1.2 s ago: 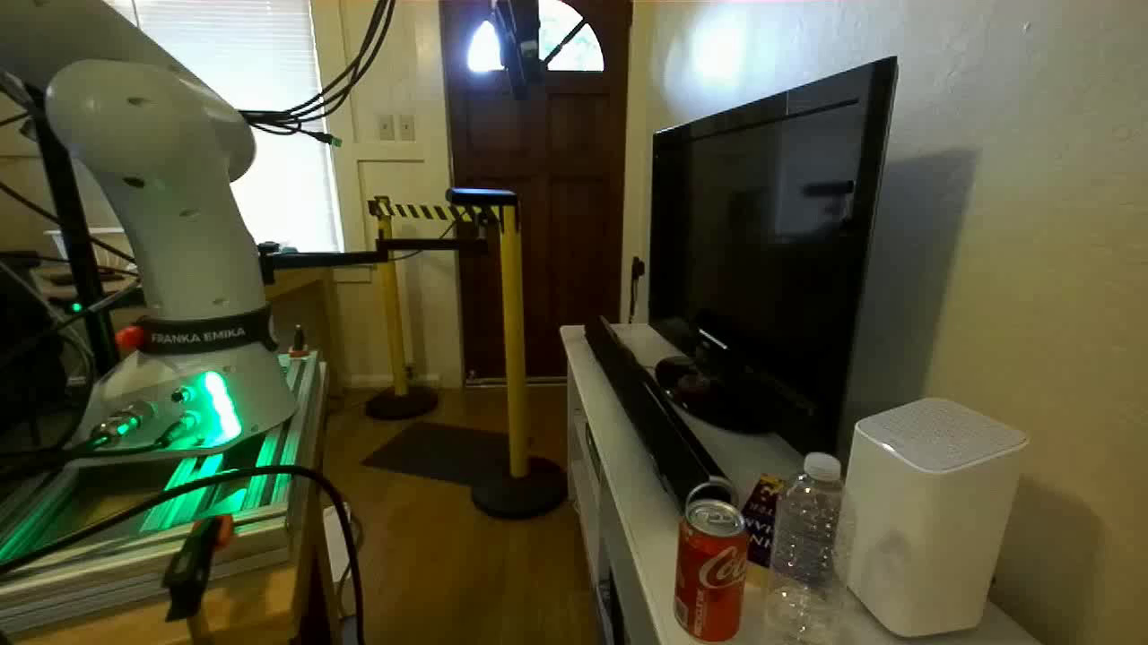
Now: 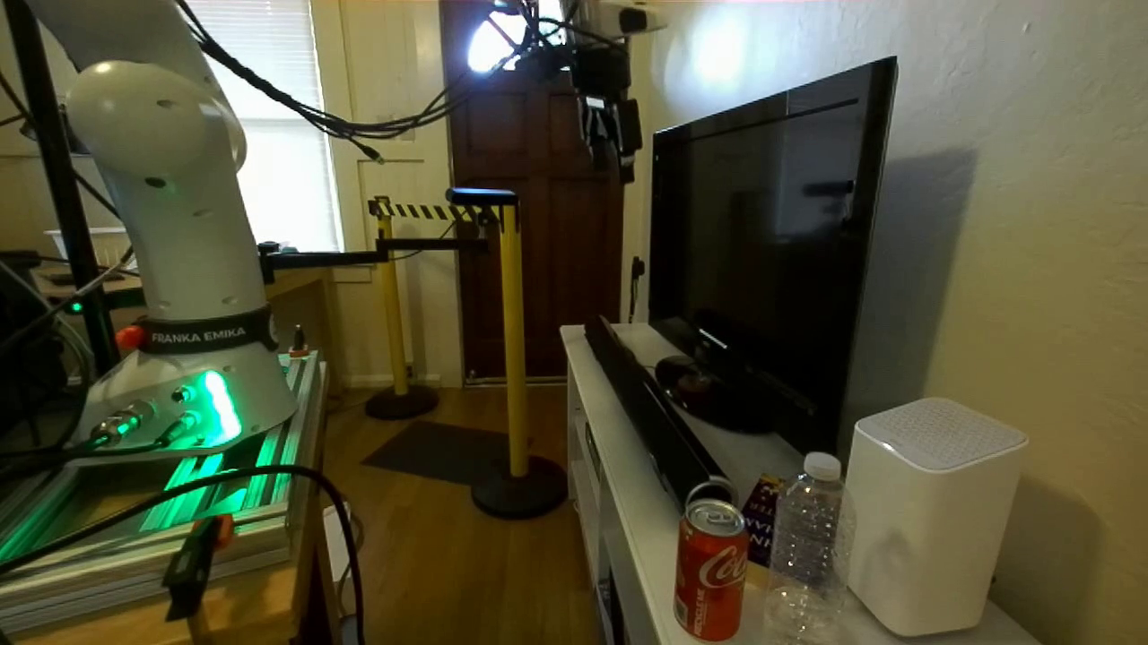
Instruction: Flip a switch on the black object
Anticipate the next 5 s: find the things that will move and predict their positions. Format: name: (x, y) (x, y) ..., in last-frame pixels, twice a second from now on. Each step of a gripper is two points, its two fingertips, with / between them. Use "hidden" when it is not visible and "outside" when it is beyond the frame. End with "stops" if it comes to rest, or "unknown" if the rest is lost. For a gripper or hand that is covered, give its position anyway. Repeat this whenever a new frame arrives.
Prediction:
gripper: (627, 181)/(604, 171) (625, 254)/(600, 236) (629, 259)/(604, 240) (632, 300)/(616, 288) (641, 327)/(640, 325) (656, 340)/(656, 339) (657, 342)/(657, 342) (656, 363)/(656, 362) (661, 370)/(661, 369) stops

